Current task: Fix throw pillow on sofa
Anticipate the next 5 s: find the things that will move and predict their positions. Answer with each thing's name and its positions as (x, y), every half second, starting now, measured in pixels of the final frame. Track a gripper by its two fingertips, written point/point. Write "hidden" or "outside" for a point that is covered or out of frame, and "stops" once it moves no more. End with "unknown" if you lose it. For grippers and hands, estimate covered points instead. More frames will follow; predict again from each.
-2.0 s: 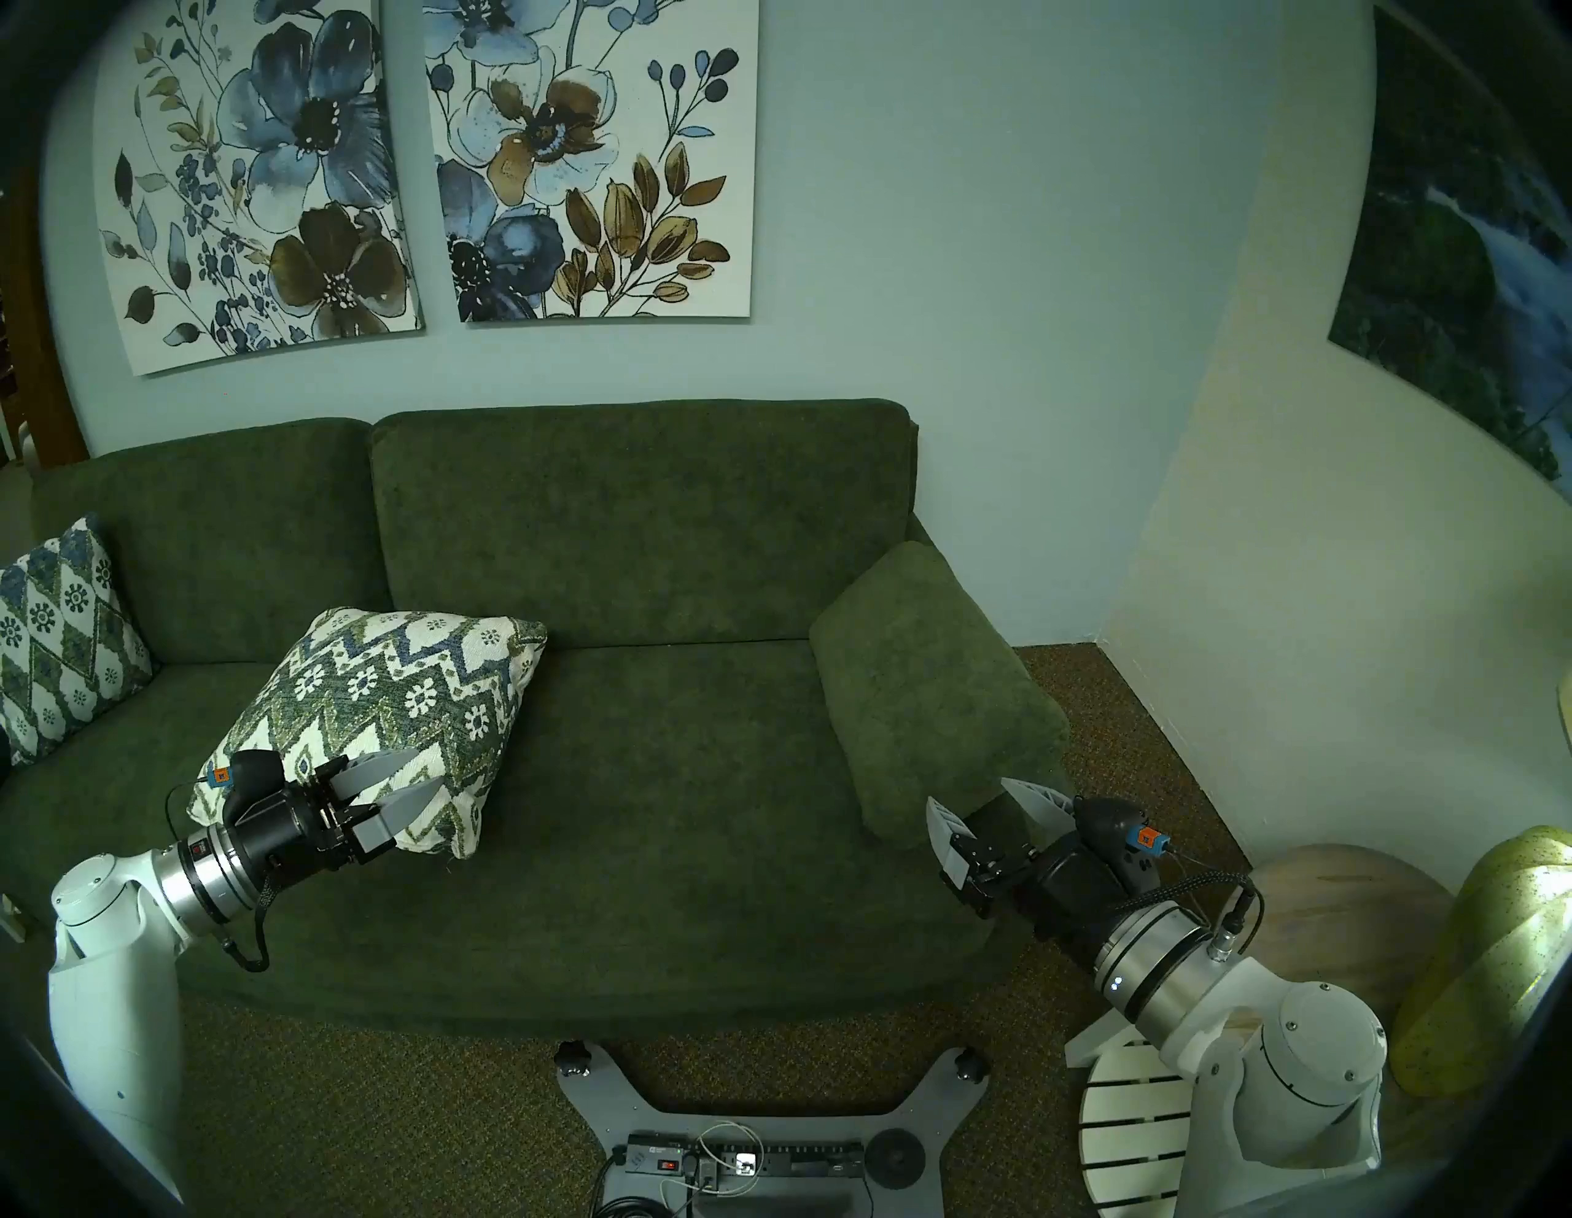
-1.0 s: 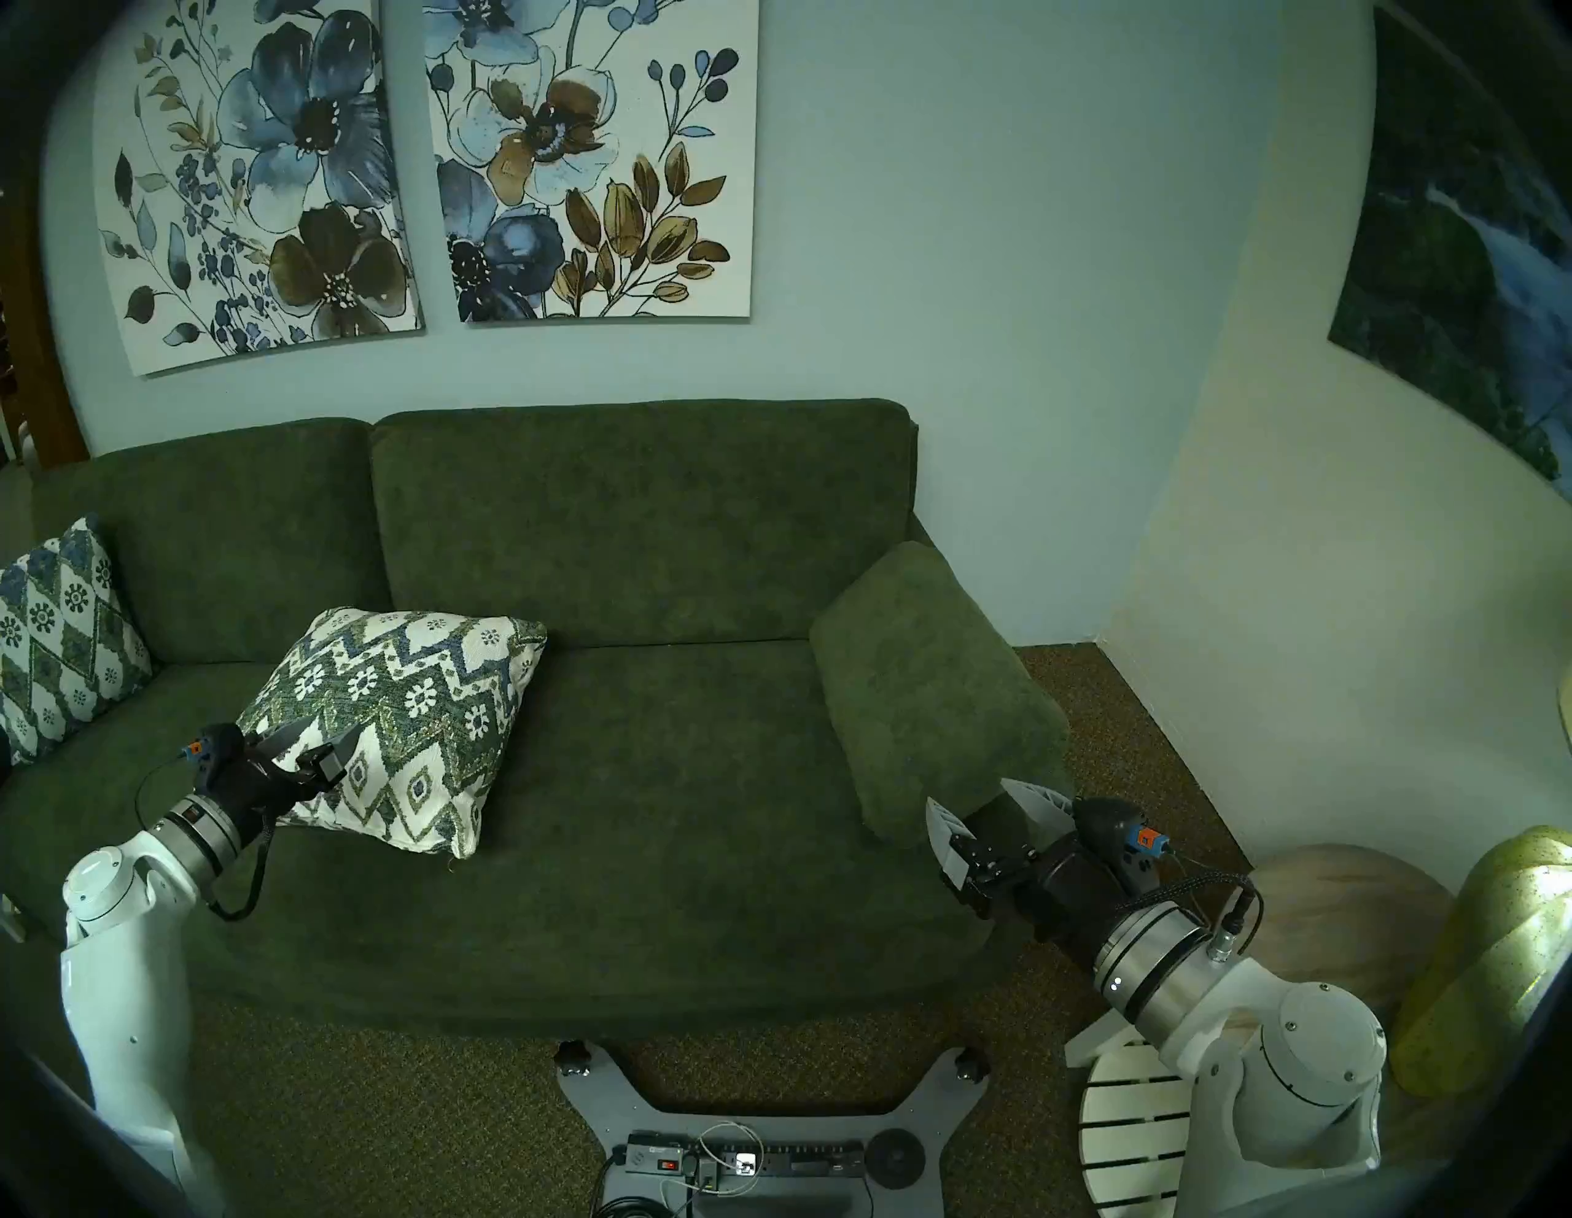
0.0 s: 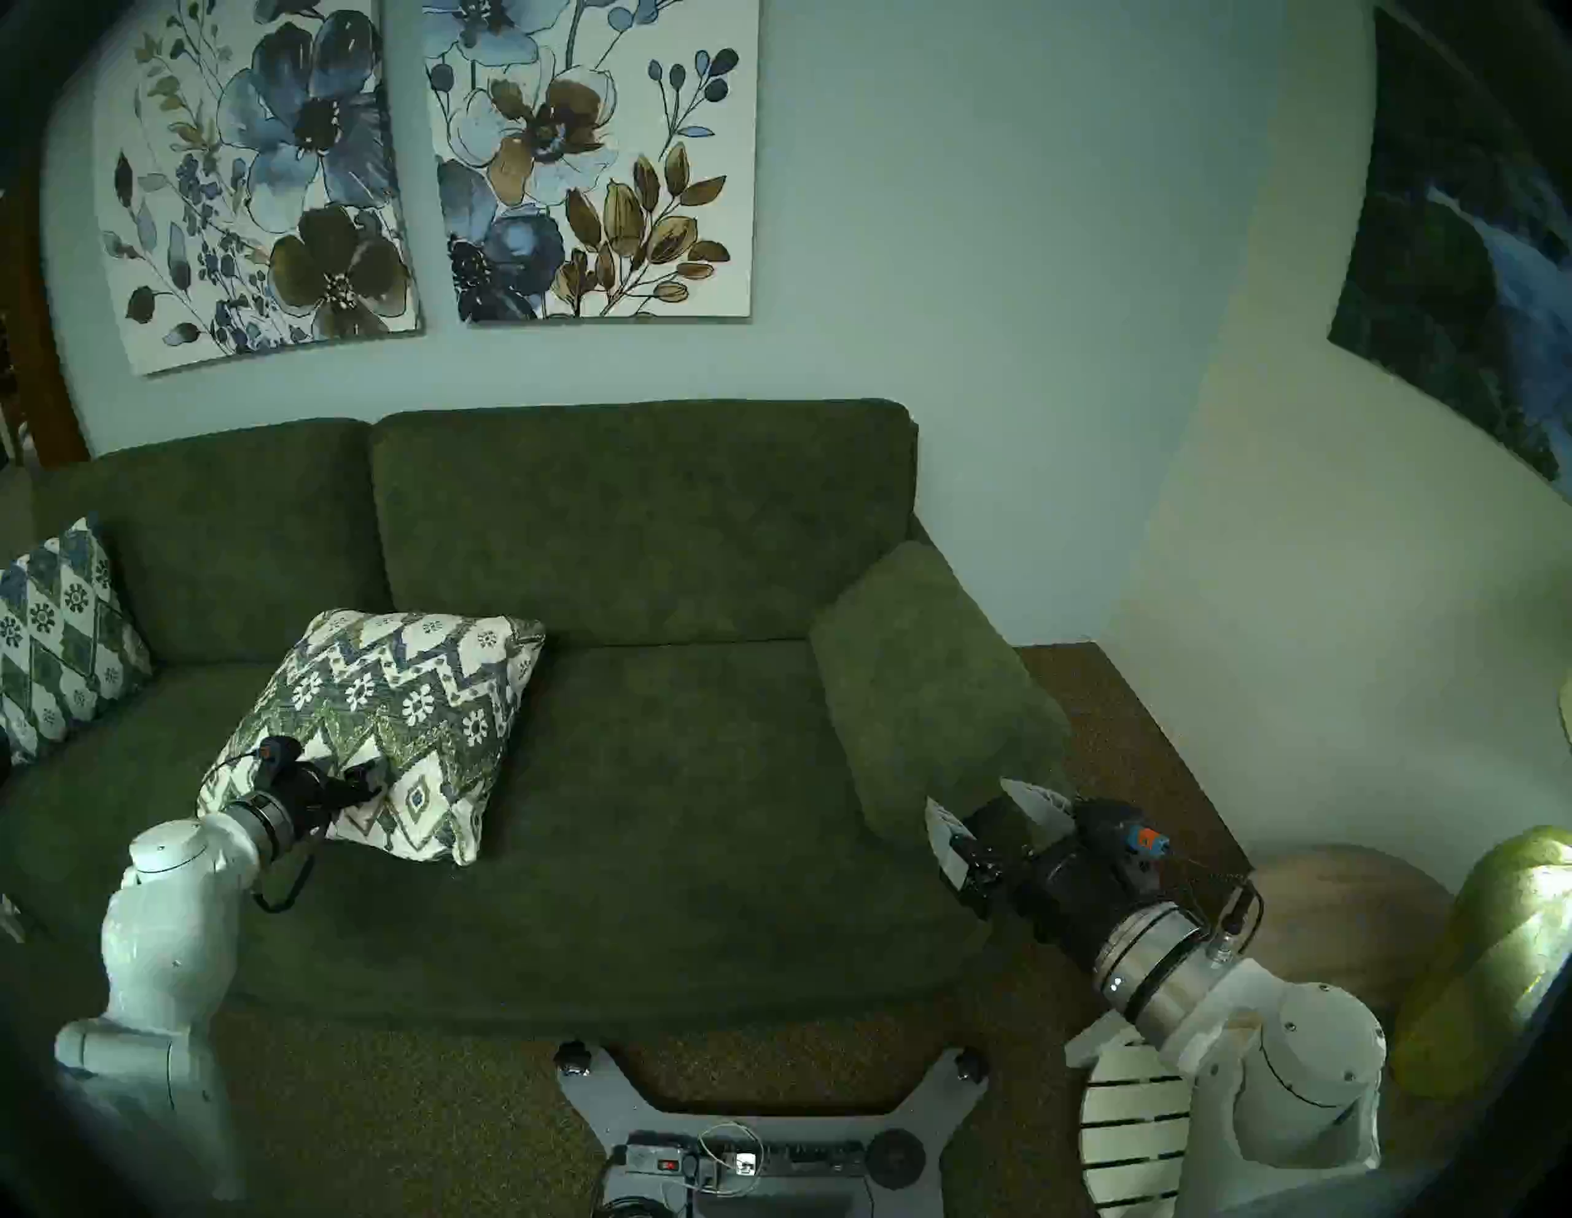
green and white patterned throw pillow: (381, 732) (381, 740) (385, 732) (403, 696) (484, 686) (568, 687) (617, 701) (653, 750) (670, 809) (668, 829) (670, 833)
robot's left gripper: (312, 771)/(364, 769) (331, 803)/(383, 800) (372, 785)/(375, 785) (414, 667)/(416, 666) (469, 600)/(470, 600) (545, 589)/(547, 589) (610, 598)/(610, 597) (649, 673)/(650, 672) (659, 825)/(692, 809) (641, 870)/(673, 862) (608, 875)/(641, 872)
robot's right gripper: (1030, 816)/(960, 838) (1030, 816)/(960, 838) (1030, 816)/(960, 838) (1029, 818)/(959, 839) (1029, 818)/(959, 840) (1028, 818)/(959, 840) (1029, 817)/(959, 839) (1029, 817)/(959, 839) (1029, 817)/(959, 839) (1029, 817)/(959, 838) (969, 859)/(901, 895)

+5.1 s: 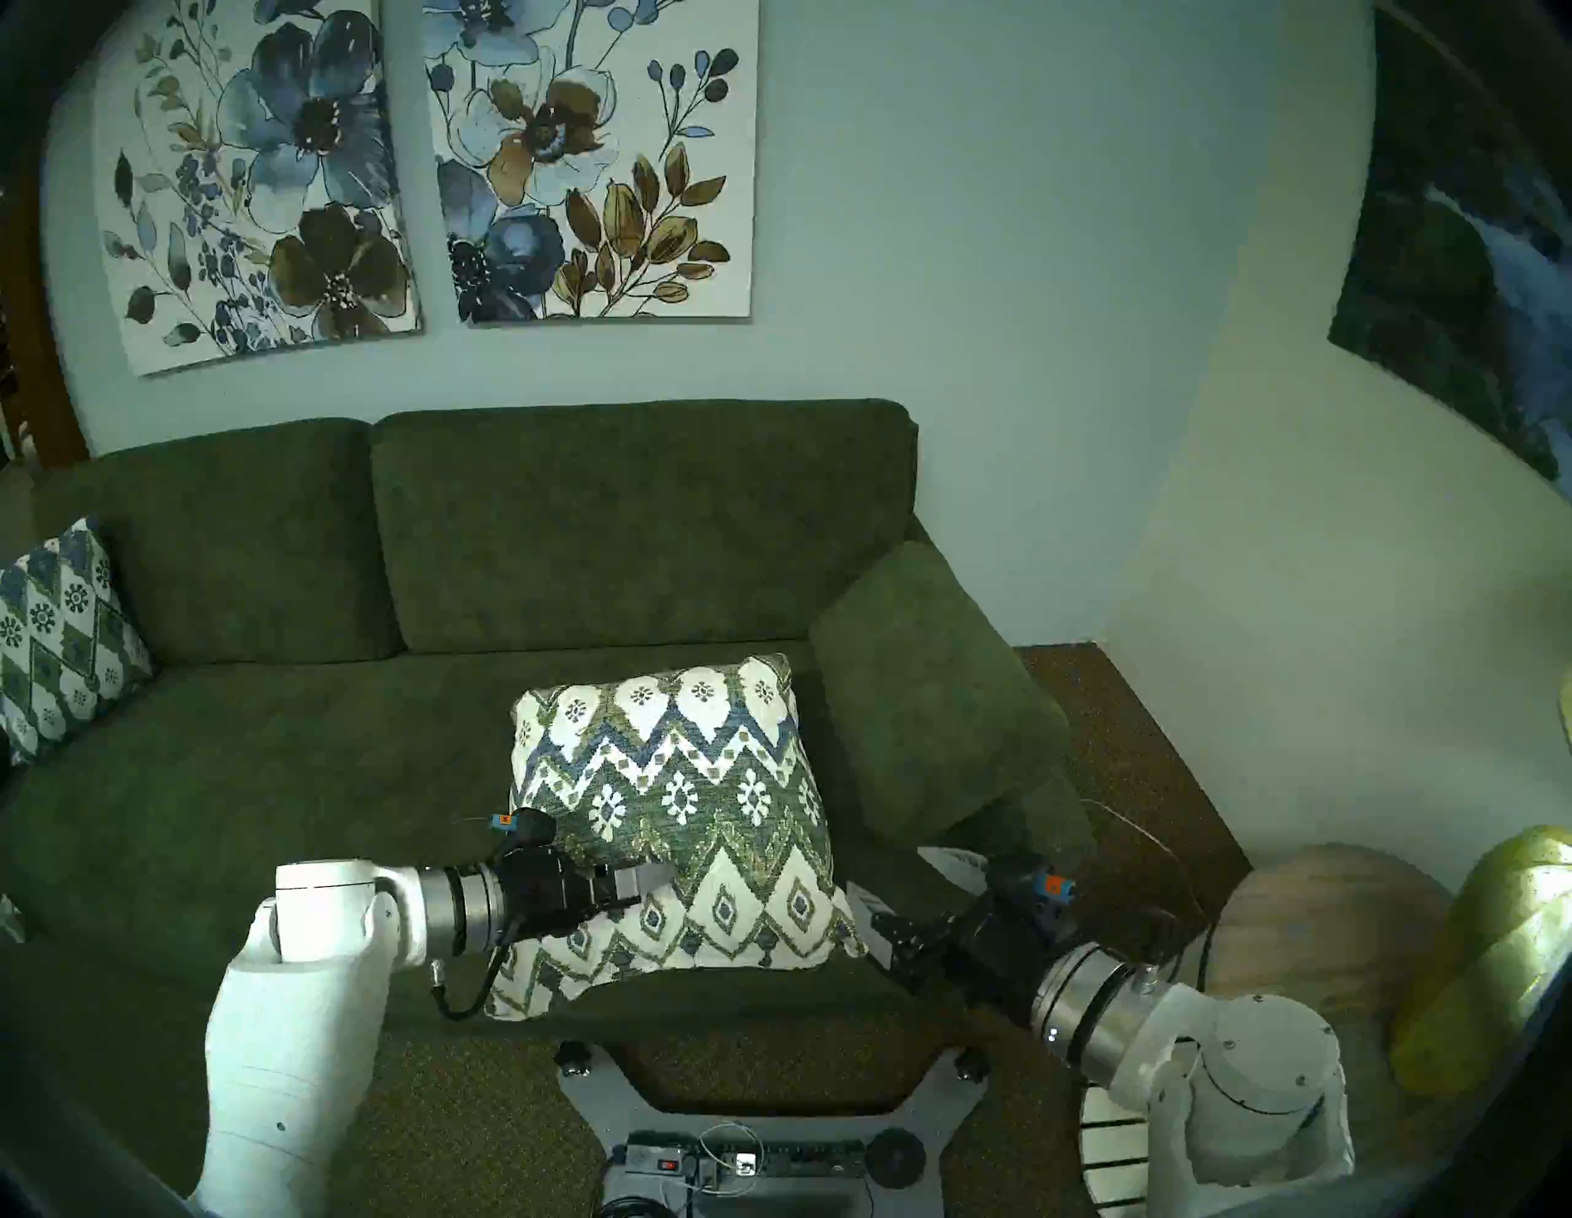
robot's left gripper: (605, 875)/(638, 872) (591, 868)/(625, 865) (583, 857)/(617, 852) (587, 851)/(622, 847) (576, 843)/(611, 838) (554, 831)/(589, 824) (553, 829)/(587, 821) (570, 829)/(604, 822) (567, 823)/(600, 816) (555, 822)/(588, 815) (549, 818)/(582, 810)
robot's right gripper: (954, 876)/(887, 912) (921, 930)/(862, 964) (890, 944)/(837, 983) (871, 955)/(824, 998) (866, 929)/(820, 972) (858, 925)/(812, 971) (898, 895)/(851, 944) (913, 943)/(870, 988) (891, 931)/(852, 976) (876, 910)/(834, 952) (892, 884)/(849, 929)

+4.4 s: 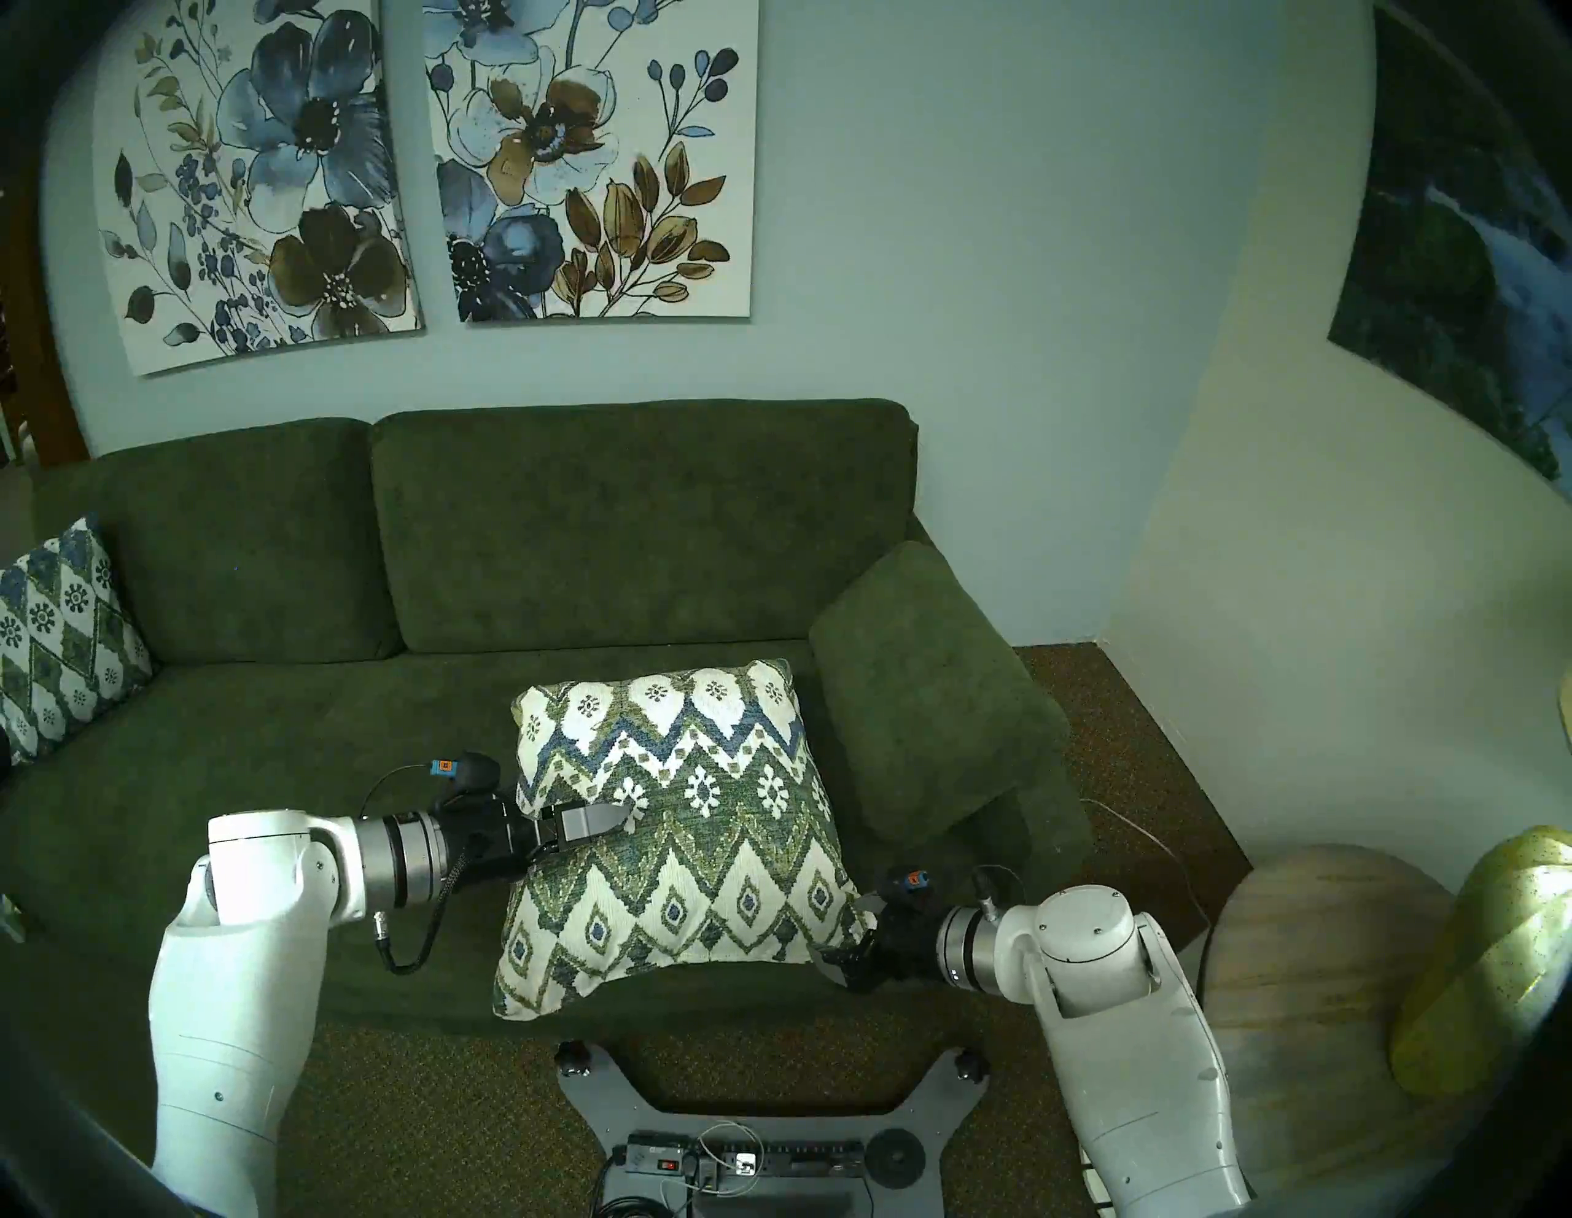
green and white patterned throw pillow: (675, 833) (674, 833) (673, 833) (673, 833) (671, 834) (671, 834) (685, 821) (708, 806) (737, 794) (769, 782) (793, 769)
robot's left gripper: (557, 822)/(590, 815) (550, 819)/(582, 810) (554, 815)/(586, 807) (567, 817)/(599, 810) (568, 817)/(599, 808) (559, 812)/(590, 802) (546, 804)/(577, 793) (539, 800)/(570, 788) (524, 810)/(553, 795) (527, 821)/(555, 807) (539, 840)/(566, 828)
robot's right gripper: (879, 914)/(837, 957) (880, 890)/(837, 935) (933, 874)/(890, 919) (899, 910)/(858, 958) (877, 918)/(837, 966) (862, 917)/(820, 961) (875, 881)/(874, 882) (910, 792)/(909, 793) (939, 748)/(937, 749) (960, 715)/(959, 716) (970, 677)/(968, 678)

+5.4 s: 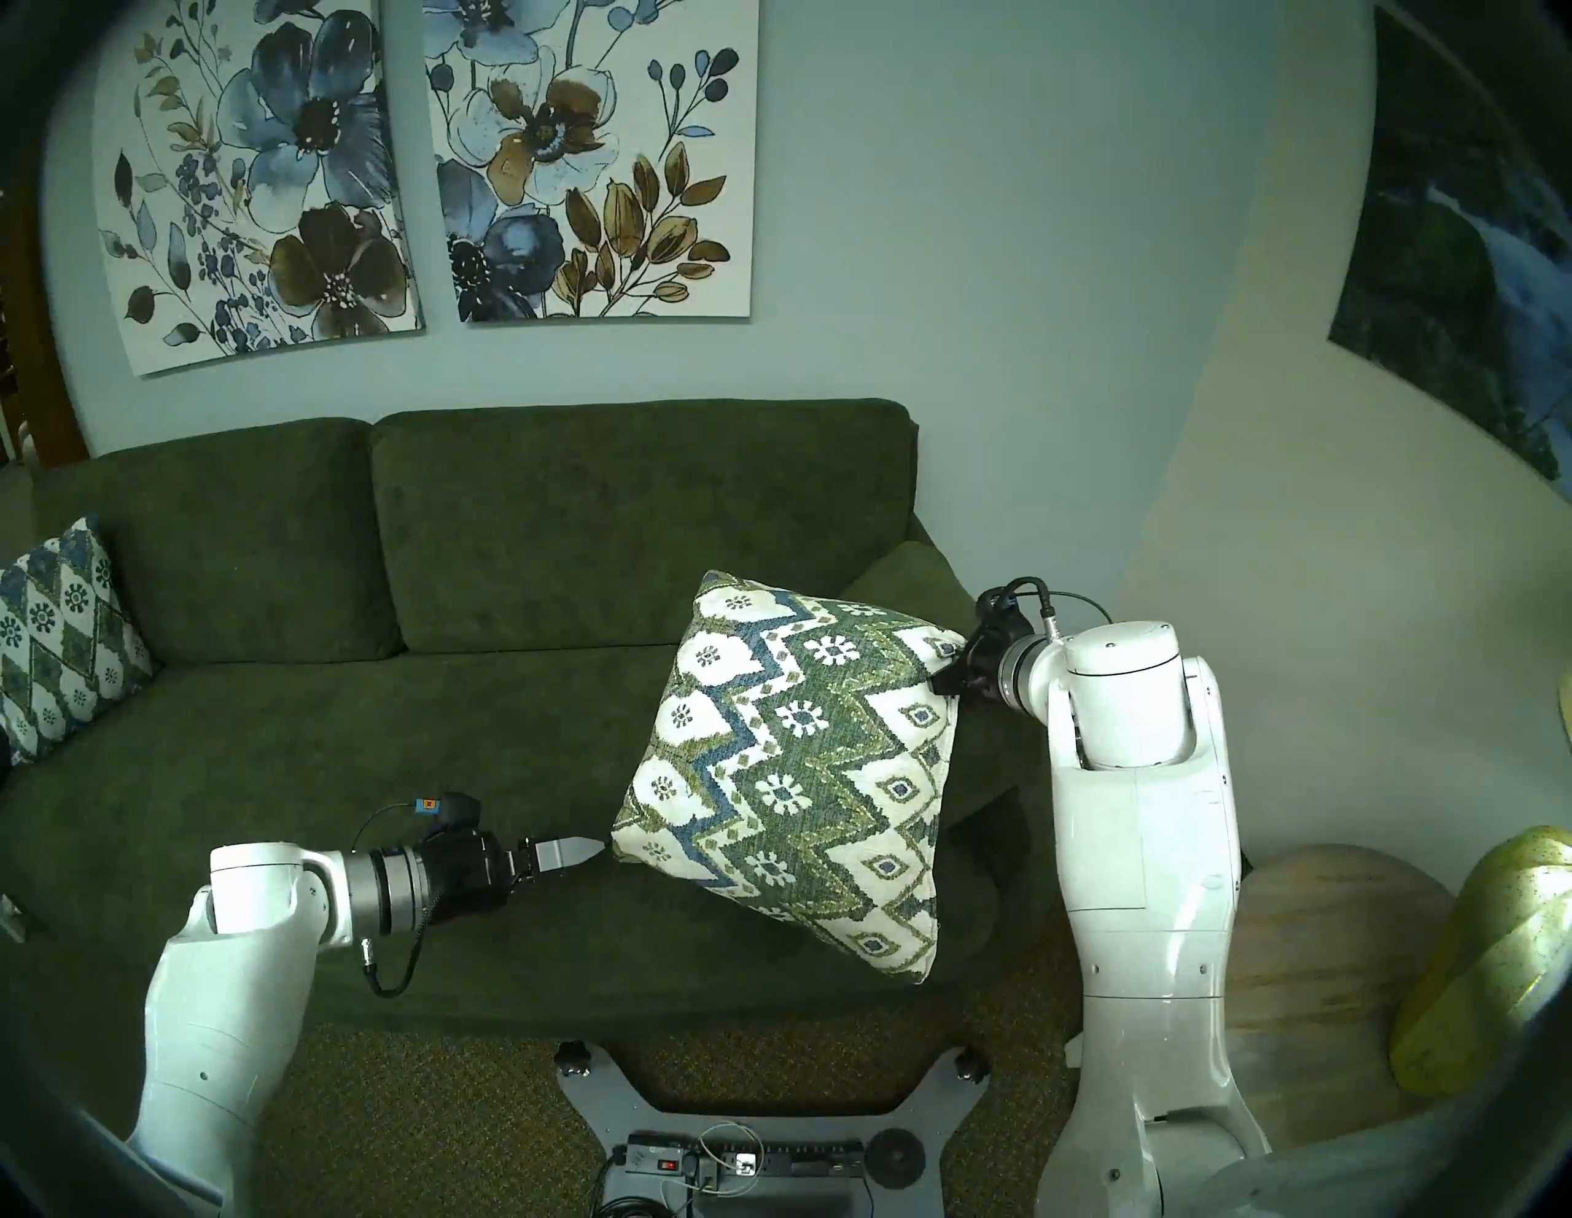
green and white patterned throw pillow: (803, 759) (814, 743) (825, 727) (850, 692) (865, 651) (845, 625) (824, 599) (834, 581) (836, 555) (841, 562) (852, 578)
robot's left gripper: (538, 859)/(565, 848) (510, 861)/(536, 862) (469, 865)/(495, 879) (463, 871)/(489, 894) stops
robot's right gripper: (975, 660)/(973, 661) (973, 630)/(971, 630) (982, 597)/(981, 597) (1005, 565)/(1003, 565) (988, 505)/(986, 505) (909, 445)/(907, 445) (874, 439)/(872, 439) (878, 421)/(876, 421) (888, 388)/(885, 388) (894, 386)/(892, 386) (874, 447)/(872, 447)

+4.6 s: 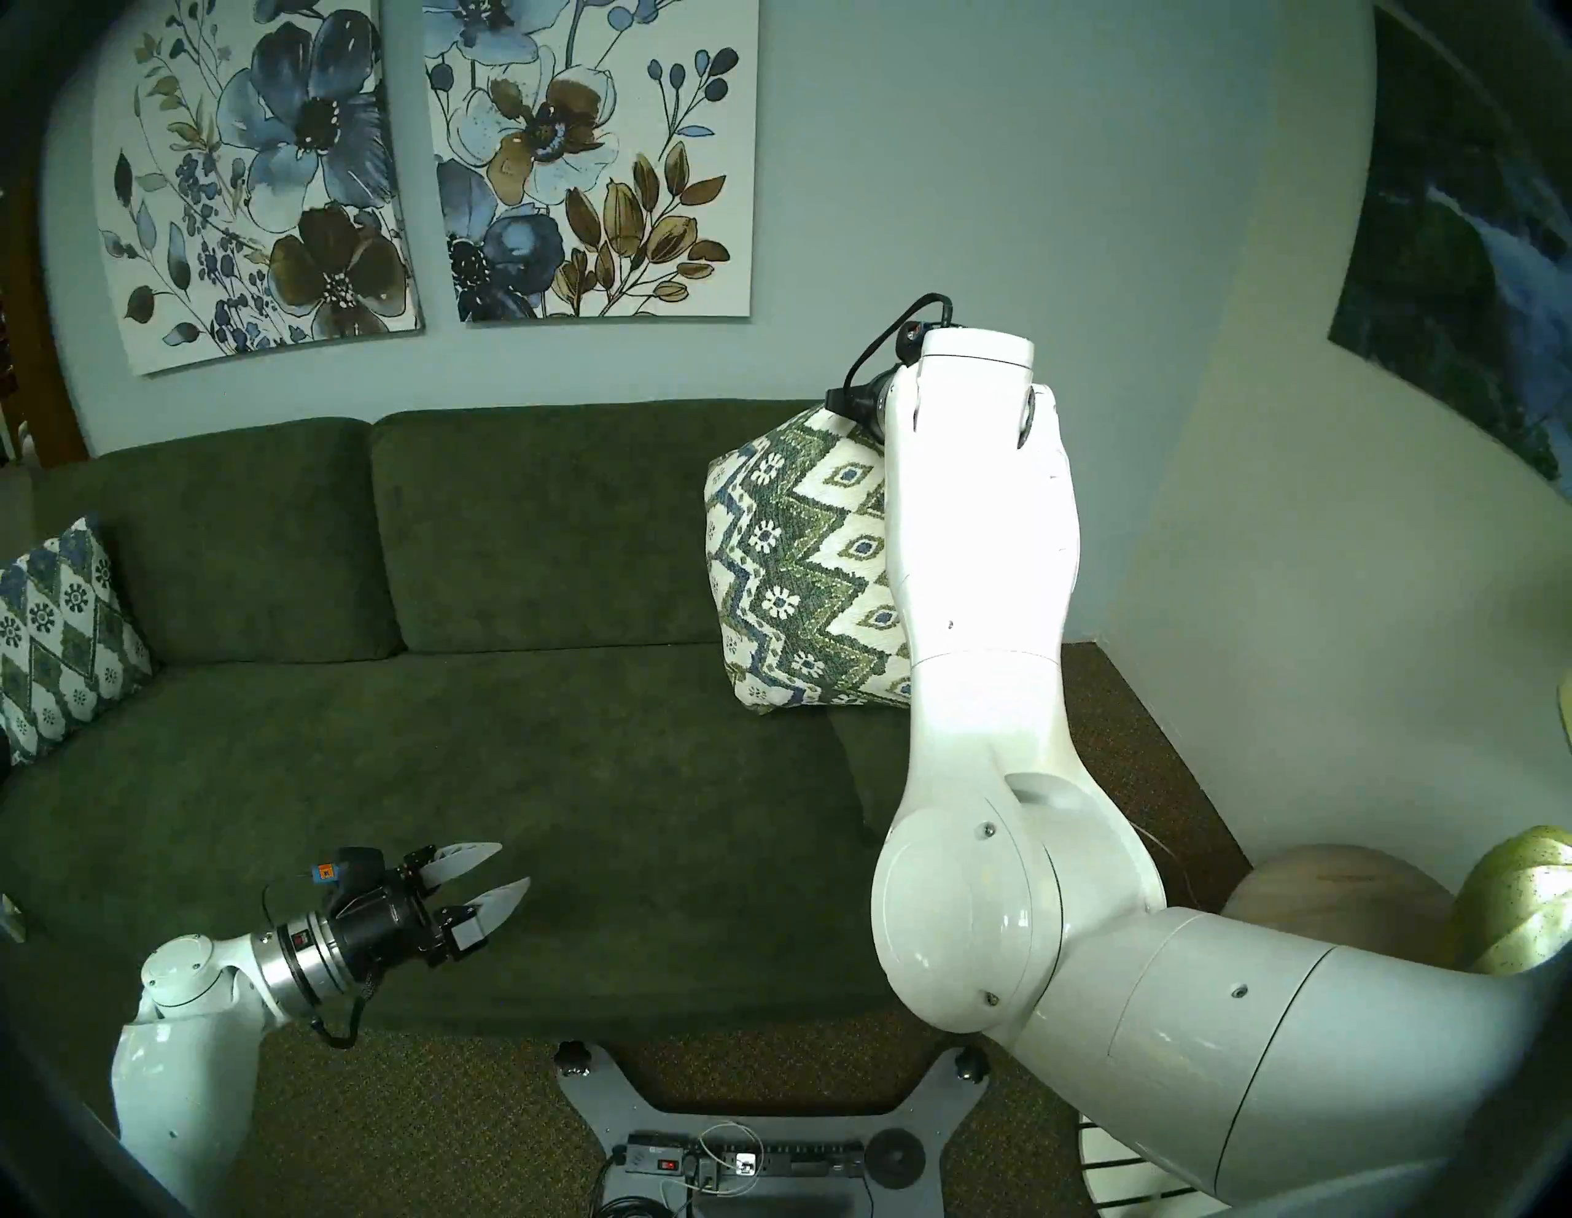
green and white patterned throw pillow: (842, 565) (854, 581) (865, 597) (875, 611) (862, 597) (742, 587) (763, 597) (783, 607) (798, 623) (801, 646) (814, 663)
robot's right gripper: (887, 402)/(885, 402) (883, 445)/(881, 445) (937, 455)/(935, 454) (941, 483)/(939, 482) (902, 455)/(900, 454) (775, 400)/(773, 400) (775, 447)/(773, 447) (808, 450)/(806, 450) (849, 467)/(847, 467) (864, 502)/(862, 501) (910, 546)/(908, 545)

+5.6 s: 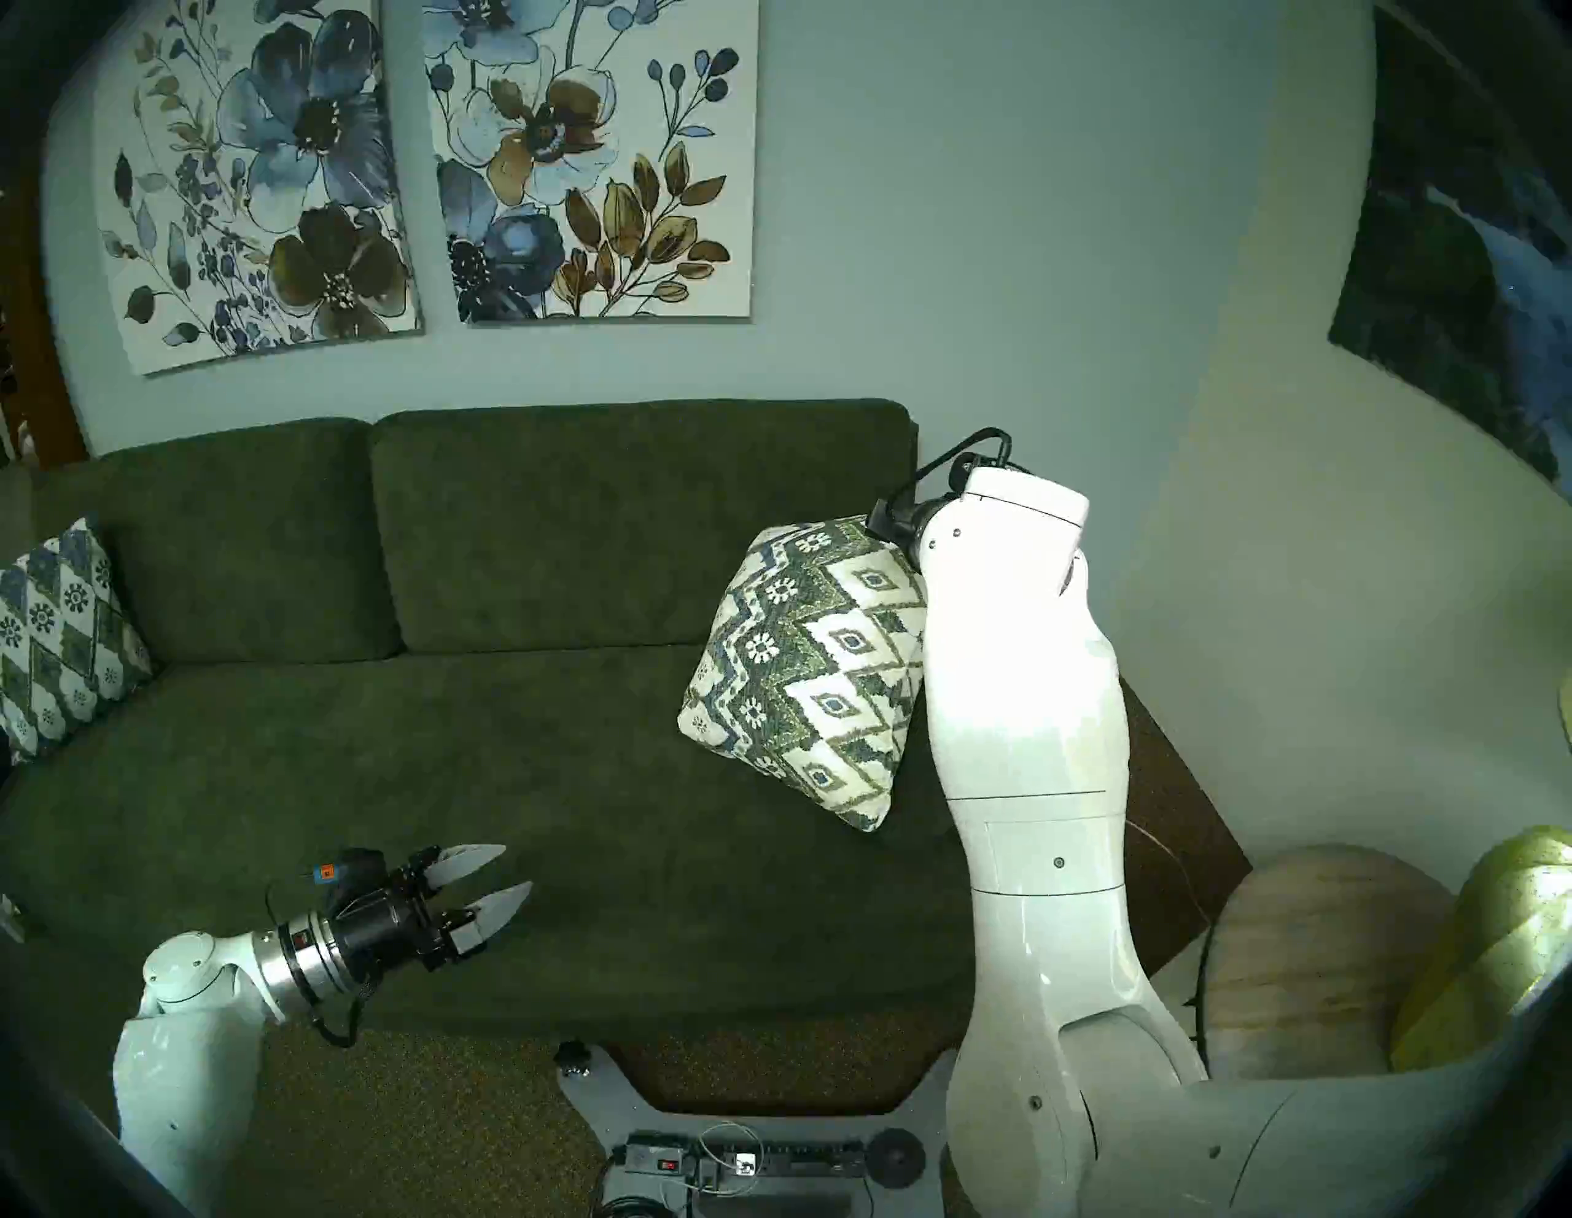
green and white patterned throw pillow: (823, 653) (823, 653) (823, 653) (823, 653) (823, 653) (823, 653) (823, 653) (825, 666) (830, 687) (834, 706) (835, 715)
robot's right gripper: (965, 547)/(896, 524) (932, 497)/(857, 474) (902, 548)/(822, 533) (894, 685)/(818, 681) (949, 813)/(880, 806) (929, 831)/(869, 825) (926, 800)/(867, 796) (892, 807)/(862, 804) (867, 872)/(865, 872) (846, 912)/(844, 912) (832, 921)/(830, 921)

